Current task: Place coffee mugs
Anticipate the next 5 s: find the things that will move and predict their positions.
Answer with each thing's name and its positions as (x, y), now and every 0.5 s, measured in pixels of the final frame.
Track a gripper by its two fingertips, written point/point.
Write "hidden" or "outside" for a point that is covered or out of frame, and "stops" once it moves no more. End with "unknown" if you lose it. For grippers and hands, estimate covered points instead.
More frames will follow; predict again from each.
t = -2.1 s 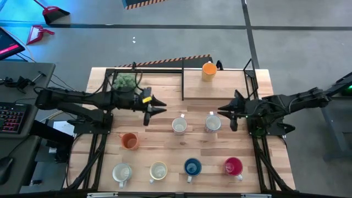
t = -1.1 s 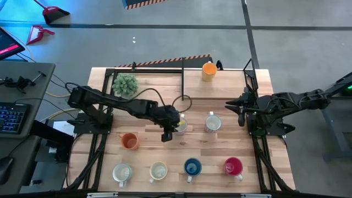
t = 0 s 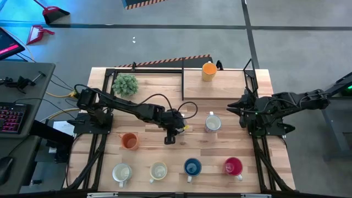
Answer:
white patterned mug: (179, 125) hidden (183, 124) (186, 114) (191, 103) (193, 110) (195, 115) hidden hidden hidden hidden
robot's left gripper: (180, 129)/(179, 133) (181, 131)/(181, 135) (182, 132)/(182, 134) (186, 123)/(186, 124) (191, 98)/(191, 98) (190, 100)/(190, 100) (191, 122)/(191, 122) (191, 126)/(191, 126) (187, 129)/(187, 129) stops

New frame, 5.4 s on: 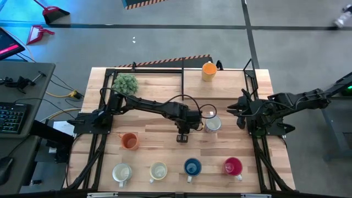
robot's left gripper: (187, 130)/(187, 132) (189, 128)/(189, 130) (188, 126)/(188, 128) (172, 110)/(172, 112) (156, 87)/(157, 89) (142, 101)/(142, 103) (149, 107)/(149, 109) stops
robot's right gripper: (227, 110)/(227, 108) (227, 111)/(228, 108) (227, 113)/(227, 111) (208, 120)/(209, 116) (199, 120)/(199, 115) (192, 119)/(193, 115) (186, 128)/(186, 124) (186, 131)/(187, 126) (186, 131)/(186, 127) (186, 128)/(186, 127) (186, 123)/(186, 123)

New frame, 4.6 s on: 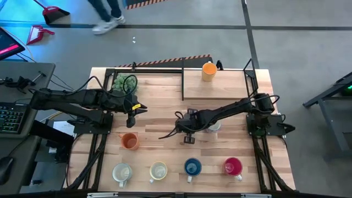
robot's right gripper: (186, 127)/(186, 127) (188, 118)/(188, 118) (205, 98)/(205, 98) (220, 88)/(220, 88) (231, 81)/(231, 81) (235, 79)/(235, 79) (236, 78)/(236, 78) stops

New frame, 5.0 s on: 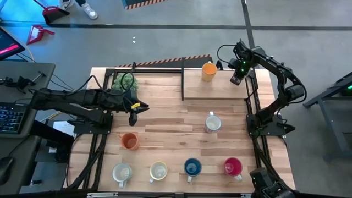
robot's left gripper: (149, 106)/(150, 108) (149, 106)/(150, 108) (149, 106)/(149, 108) (149, 106)/(149, 108) (149, 106)/(150, 108) (151, 106)/(151, 108) (153, 103)/(153, 105) (154, 103)/(155, 105) (159, 105)/(159, 107) (141, 129)/(141, 131) (130, 133)/(130, 136)
robot's right gripper: (236, 79)/(237, 78) (237, 77)/(238, 75) (239, 72)/(240, 71) (228, 84)/(229, 82) (230, 92)/(231, 90) (216, 107)/(216, 105) (208, 109)/(208, 107) (212, 114)/(212, 112) (218, 116)/(219, 114) (221, 110)/(222, 109) (222, 108)/(222, 107)

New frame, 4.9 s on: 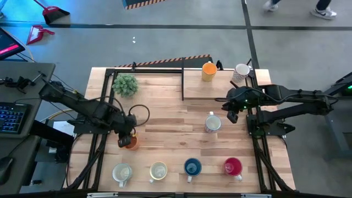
terracotta mug: (130, 141) (130, 141) (130, 141) (130, 141) (132, 139) (135, 138) (138, 136) (149, 124) (173, 97) (190, 87) (194, 89)
robot's left gripper: (130, 134)/(130, 136) (130, 132)/(131, 136) (132, 132)/(132, 135) (128, 127)/(129, 132) (130, 128)/(130, 133) (130, 130)/(130, 136) (134, 130)/(134, 131) (150, 118)/(150, 119) (172, 90)/(172, 90) (190, 77)/(190, 77) (196, 80)/(196, 80)
robot's right gripper: (222, 108)/(222, 107) (222, 108)/(222, 107) (223, 109)/(224, 107) (223, 109)/(224, 108) (223, 109)/(224, 108) (223, 109)/(224, 108) (223, 110)/(224, 108) (224, 110)/(225, 108) (228, 100)/(228, 99) (230, 101)/(230, 100) (231, 101)/(231, 100)

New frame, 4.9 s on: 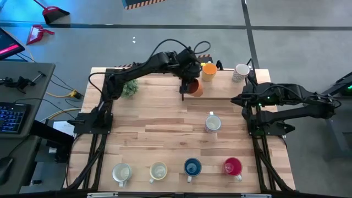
terracotta mug: (194, 88) (196, 91) (192, 106) (192, 120) (191, 121) (194, 115) (198, 111) (200, 105) (200, 102) (201, 103) (199, 105)
robot's left gripper: (195, 80)/(195, 80) (197, 84)/(197, 84) (195, 99)/(195, 100) (195, 114)/(195, 114) (194, 115)/(194, 115) (195, 109)/(195, 109) (199, 104)/(199, 105) (200, 100)/(200, 100) (200, 92)/(200, 93) (200, 96)/(200, 96) (198, 97)/(198, 97)
robot's right gripper: (231, 101)/(231, 100) (232, 101)/(232, 100) (232, 101)/(232, 100) (232, 102)/(232, 101) (227, 109)/(227, 108) (214, 118)/(214, 117) (207, 114)/(207, 112) (202, 109)/(204, 107) (203, 104)/(205, 102) (203, 102)/(206, 100) (201, 105)/(204, 103)

